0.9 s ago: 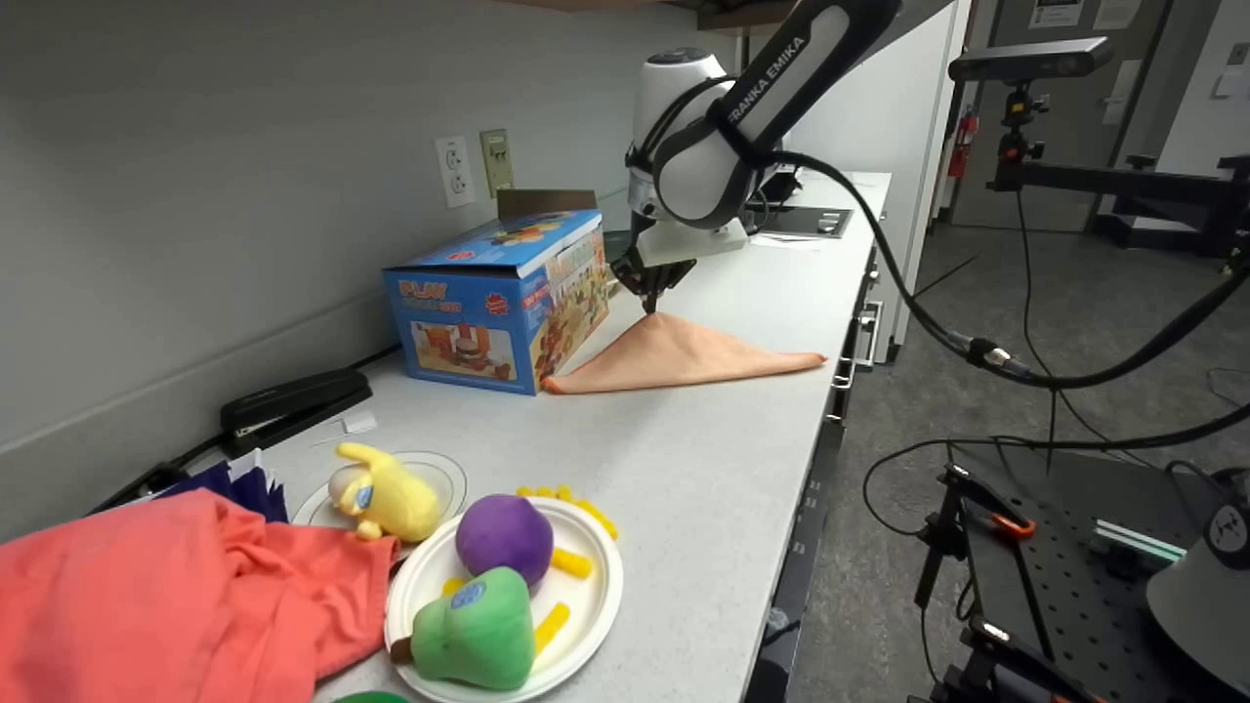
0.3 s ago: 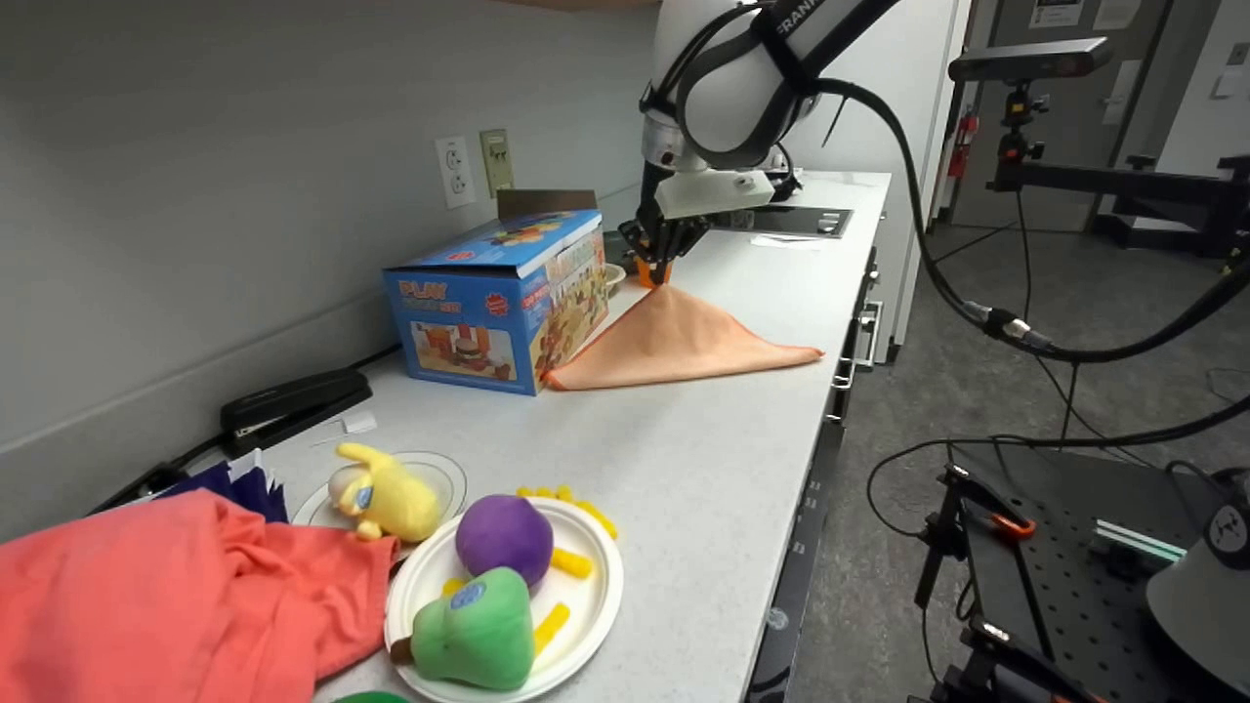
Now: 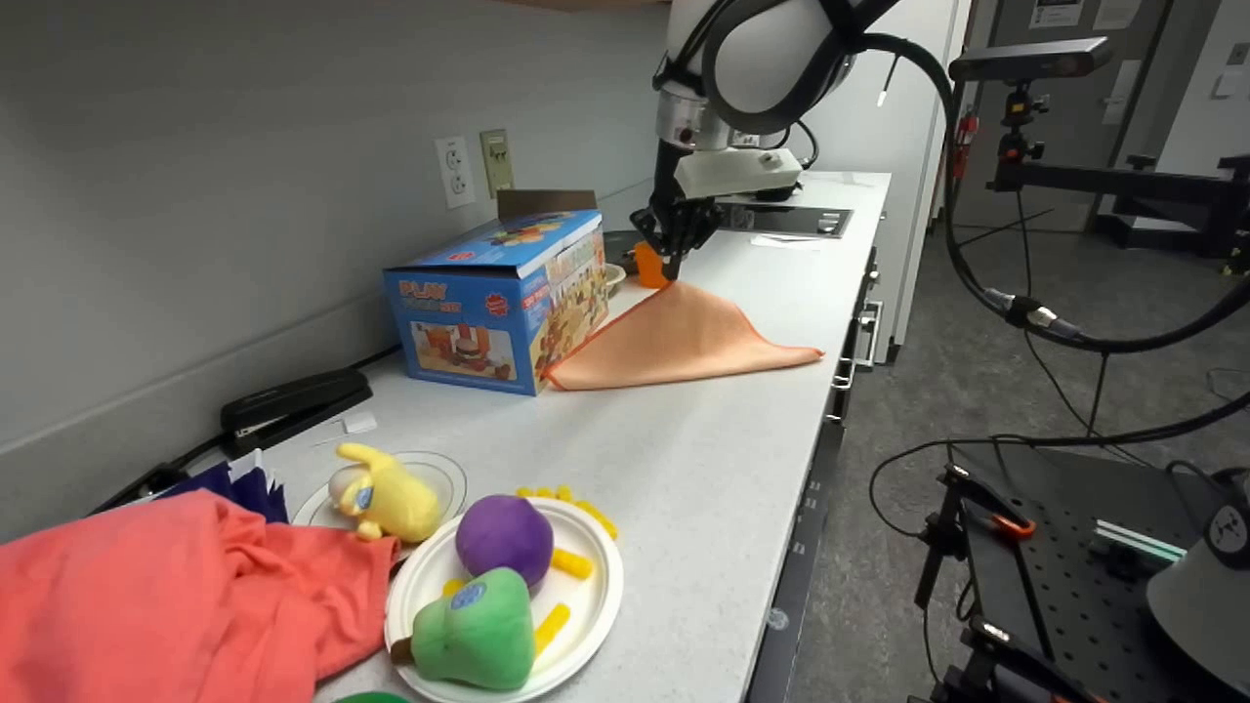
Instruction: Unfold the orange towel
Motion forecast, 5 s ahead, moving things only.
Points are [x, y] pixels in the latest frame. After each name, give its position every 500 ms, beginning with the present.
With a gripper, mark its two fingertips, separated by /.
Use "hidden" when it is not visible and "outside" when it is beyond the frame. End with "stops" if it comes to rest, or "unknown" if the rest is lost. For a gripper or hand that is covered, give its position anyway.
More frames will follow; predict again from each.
orange towel: [676, 344] [694, 351] [701, 375] [700, 380] [700, 385] [699, 389] stops
gripper: [668, 275]/[668, 275] [696, 302]/[695, 302] [716, 350]/[716, 351] [736, 369]/[705, 384] [740, 357]/[685, 382] [741, 369]/[691, 383] [750, 384]/[702, 396] [760, 396]/[714, 410] [766, 408]/[720, 422] [765, 414]/[719, 428] [773, 425]/[729, 441]

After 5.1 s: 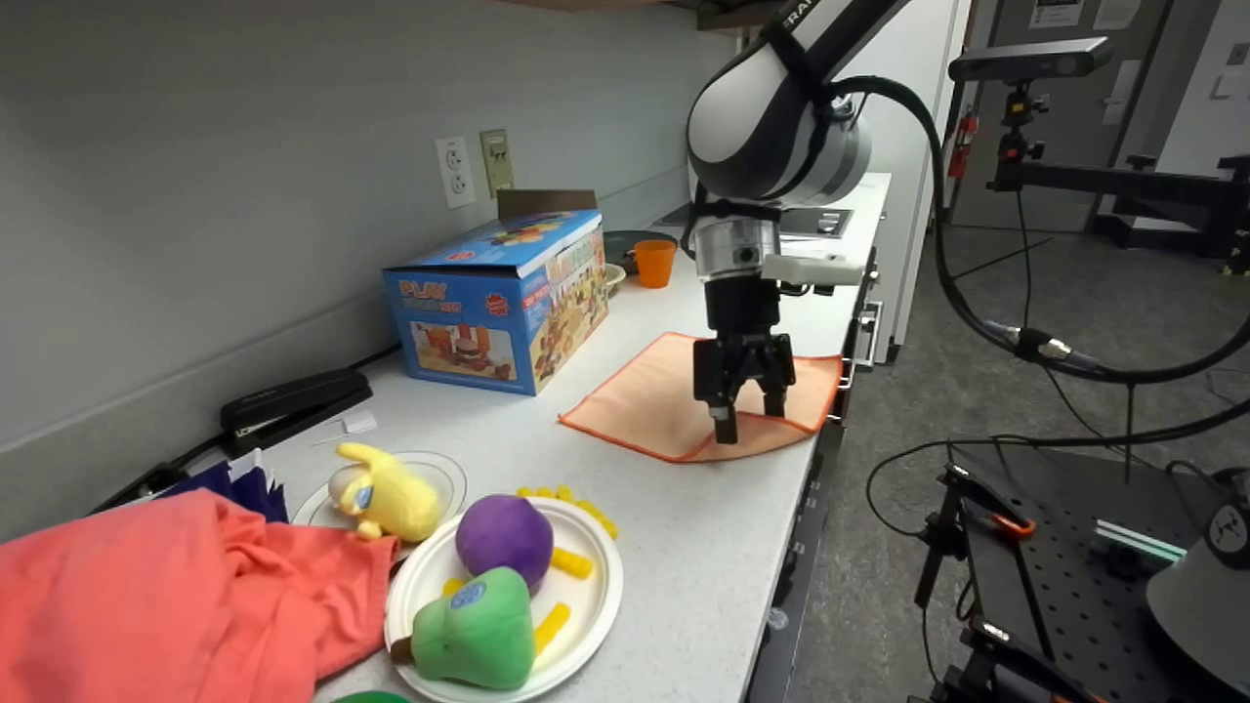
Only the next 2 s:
gripper: [775, 427]/[731, 442] [784, 430]/[747, 449] [798, 422]/[771, 441] [764, 367]/[736, 386] [744, 315]/[708, 330]

